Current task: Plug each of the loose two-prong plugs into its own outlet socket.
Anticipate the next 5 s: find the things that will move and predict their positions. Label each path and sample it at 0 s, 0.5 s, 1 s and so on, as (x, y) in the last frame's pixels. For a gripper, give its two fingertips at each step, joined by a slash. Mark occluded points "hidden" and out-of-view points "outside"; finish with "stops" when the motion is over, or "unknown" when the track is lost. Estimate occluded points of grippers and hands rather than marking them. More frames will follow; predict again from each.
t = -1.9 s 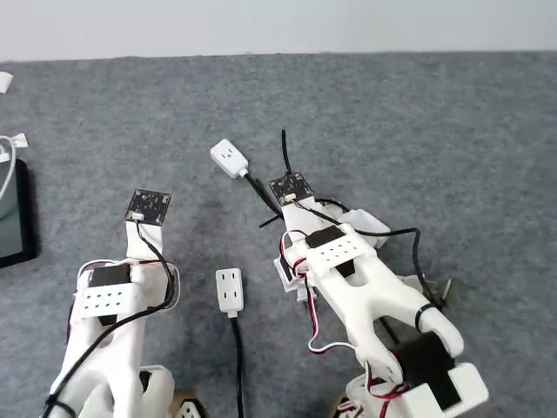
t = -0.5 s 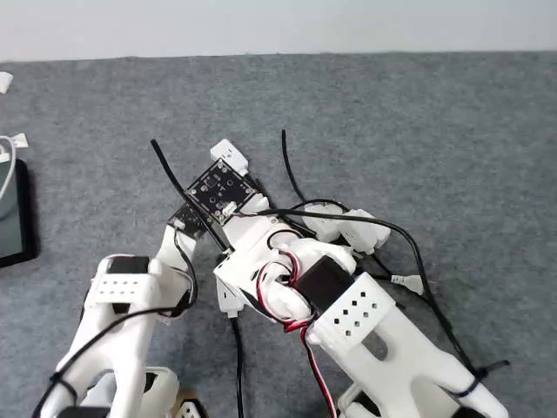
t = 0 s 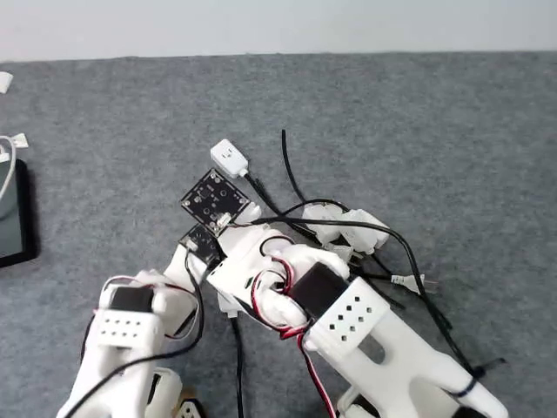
white two-prong plug with black cord: hidden hidden hidden hidden hidden hidden (220, 267) (226, 255) (233, 239) hidden hidden
left gripper: (209, 272)/(218, 280) (151, 259)/(164, 262) (119, 265)/(132, 264) (119, 265)/(132, 264) (119, 265)/(132, 264) (119, 265)/(132, 264) (117, 264)/(130, 263) stops
right gripper: (238, 279)/(229, 287) (242, 275)/(231, 282) (239, 280)/(228, 286) (242, 278)/(230, 285) (240, 287)/(228, 295) (239, 296)/(228, 304) (238, 301)/(227, 309) (241, 290)/(230, 299) (248, 278)/(237, 286) outside outside

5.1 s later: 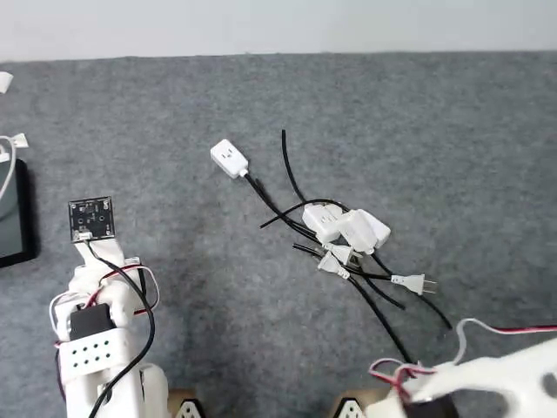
white outlet socket with black cord: (239, 169) (239, 169) (239, 169) (239, 169) (239, 169) (239, 170) (235, 177) (231, 184) (220, 202) (203, 229) (187, 256)
white two-prong plug with black cord: (313, 235) (313, 235) (313, 235) (313, 235) (313, 235) (312, 236) (306, 243) (301, 250) stops
left gripper: (113, 264)/(126, 262) (125, 255)/(156, 248) (137, 247)/(185, 234) (162, 213)/(215, 198) (192, 171)/(240, 155) (207, 166)/(243, 151) (210, 167)/(243, 157) (214, 168)/(243, 162) (205, 185)/(234, 182) (190, 212)/(218, 211) (174, 238)/(203, 240)
right gripper: outside outside (477, 266)/(457, 259) (458, 266)/(436, 261) (431, 268)/(408, 265) (428, 269)/(404, 267) stops

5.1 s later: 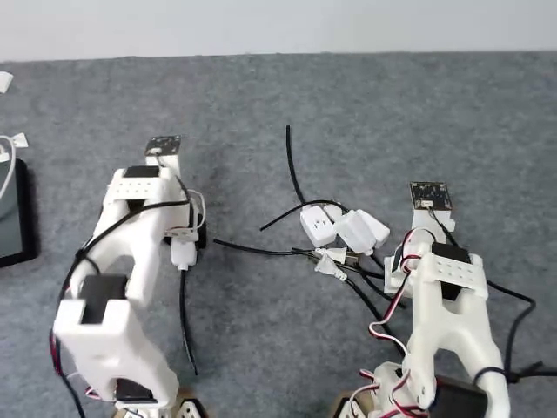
white outlet socket with black cord: (184, 261) (184, 261) (182, 261) (178, 263) (178, 263) (174, 264) (156, 267) (152, 267) (152, 267) (150, 266) (141, 262)
left gripper: (171, 244)/(200, 246) (172, 238)/(210, 241) (174, 247)/(214, 251) (161, 249)/(200, 250) (153, 235)/(189, 234) (166, 236)/(194, 237) (160, 251)/(178, 250) (153, 246)/(178, 243) (137, 247)/(181, 238) (136, 253)/(188, 241) (126, 250)/(177, 234)
right gripper: (425, 272)/(401, 270) (425, 272)/(401, 270) (425, 272)/(401, 270) (424, 272)/(401, 270) (424, 272)/(400, 270) (423, 272)/(399, 270) (422, 272)/(399, 270) (421, 271)/(392, 268) (418, 270)/(366, 261) stops

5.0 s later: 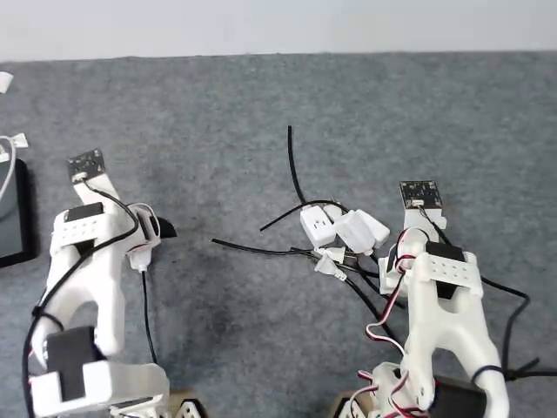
white outlet socket with black cord: (141, 262) (135, 264) (135, 264) (133, 264) (140, 265) (150, 266) (147, 266) (144, 266) (142, 266) (143, 266) (162, 266)
left gripper: (126, 250)/(177, 234) (138, 245)/(191, 232) (109, 240)/(152, 224) (115, 240)/(141, 230) (133, 244)/(156, 238) (154, 249)/(178, 247) (142, 248)/(170, 243) (130, 248)/(163, 239) (121, 248)/(157, 236) (124, 250)/(158, 240) (145, 249)/(178, 243)

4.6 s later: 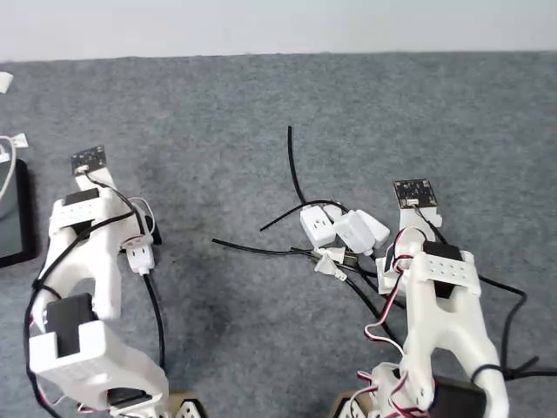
white outlet socket with black cord: (143, 266) (167, 266) (192, 267) (209, 277) (211, 281) stops
left gripper: (124, 251)/(158, 241) (150, 249)/(183, 243) (175, 246)/(207, 245) (193, 256)/(224, 257) (190, 253)/(225, 254) (178, 247)/(216, 247) (144, 262)/(178, 256) (124, 273)/(157, 263) (125, 276)/(164, 265) (126, 280)/(172, 267) (126, 280)/(172, 267)
right gripper: (414, 270)/(359, 262) (414, 270)/(359, 262) (414, 270)/(359, 262) (414, 270)/(359, 262) (414, 271)/(359, 263) (407, 274)/(357, 268) (377, 284)/(346, 291) (363, 292)/(345, 306) (375, 298)/(358, 312) (382, 309)/(370, 319) (388, 290)/(380, 297)

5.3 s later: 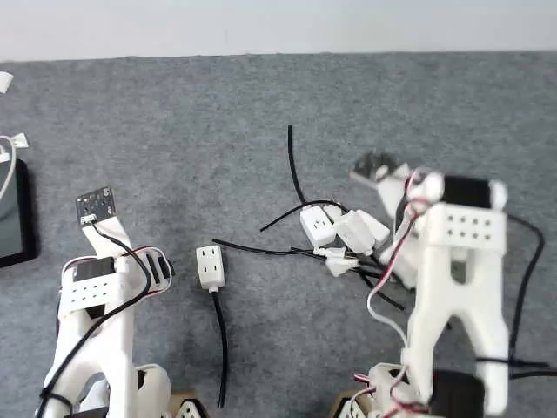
white two-prong plug with black cord: (366, 264) (346, 258) (334, 255) (334, 255) (334, 255) (332, 253) (329, 255) (311, 260) (265, 241) (232, 227) hidden
white two-prong plug with black cord: (298, 253) (291, 251) (286, 250) (286, 250) (286, 250) (283, 250) (280, 250) (271, 250) (271, 250) (271, 250) hidden
left gripper: (126, 280)/(172, 267) (126, 281)/(173, 268) (126, 282)/(173, 269) (127, 282)/(174, 271) (127, 282)/(174, 271) (127, 282)/(174, 271) (127, 282)/(174, 271) (127, 281)/(172, 271) (125, 276)/(161, 271) (152, 261)/(175, 264) (188, 265)/(205, 274)
right gripper: (400, 259)/(393, 266) (364, 215)/(357, 222) (343, 177)/(327, 187) (337, 186)/(311, 197) (342, 260)/(319, 267) (338, 260)/(323, 266) (334, 263)/(322, 267) (318, 271)/(307, 276) (287, 266)/(277, 274) (262, 257)/(253, 265) (249, 255)/(240, 264)

